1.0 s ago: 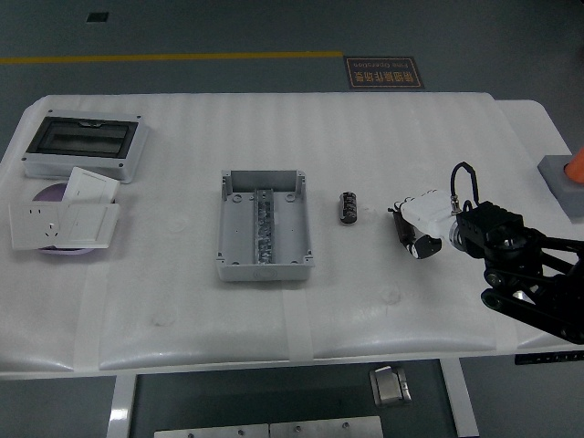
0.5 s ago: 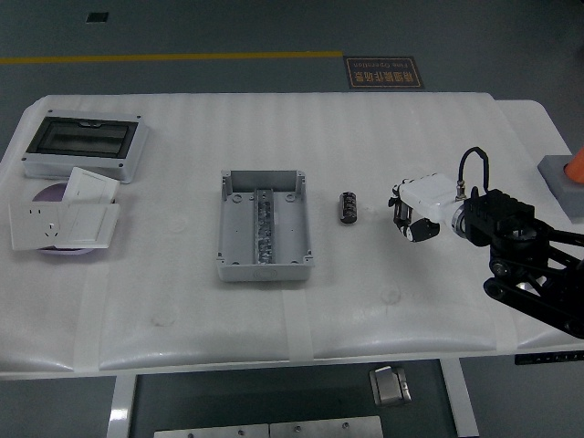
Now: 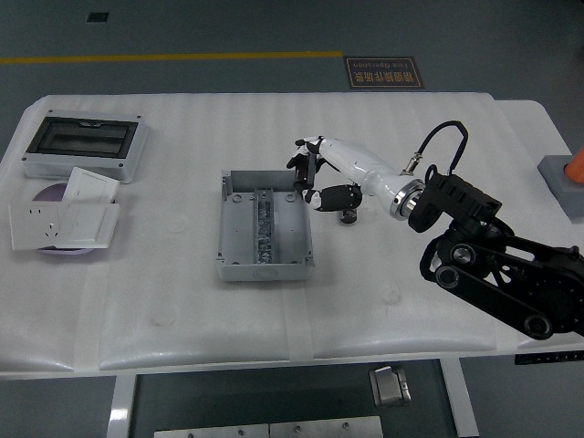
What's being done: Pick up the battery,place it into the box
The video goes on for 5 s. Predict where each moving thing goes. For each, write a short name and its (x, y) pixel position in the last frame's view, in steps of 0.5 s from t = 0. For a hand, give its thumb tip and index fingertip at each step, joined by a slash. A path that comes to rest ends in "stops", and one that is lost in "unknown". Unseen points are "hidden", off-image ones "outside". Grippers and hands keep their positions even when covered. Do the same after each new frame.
black cylindrical battery: (306, 172) (264, 214) (275, 226) (291, 230) (297, 230) stops
black cylindrical battery: (348, 207) (348, 207) (348, 207) (348, 207) (348, 207) (348, 207) (348, 207) (351, 209) (320, 191) (280, 200) (274, 225)
white five-fingered robot hand: (303, 193)/(288, 166) (263, 235)/(248, 208) (276, 228)/(266, 175) (300, 223)/(295, 160) (352, 216)/(346, 156) (345, 228)/(337, 176) (351, 228)/(343, 180) (350, 227)/(346, 193) (317, 209)/(314, 177) (275, 217)/(271, 177) (268, 222)/(268, 163)

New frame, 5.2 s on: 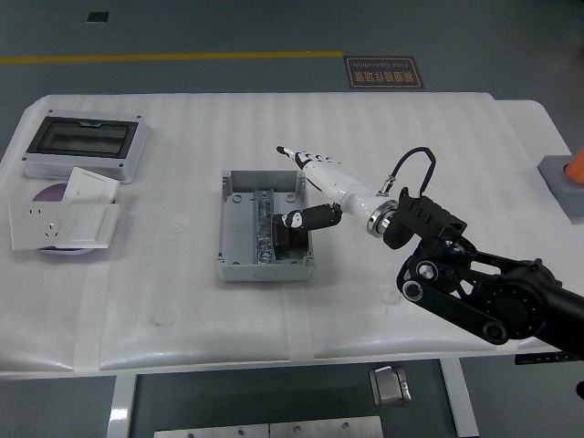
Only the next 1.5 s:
white five-fingered robot hand: (275, 218)/(277, 149) (379, 170)/(405, 103) (433, 160)/(474, 111) (444, 154)/(486, 113)

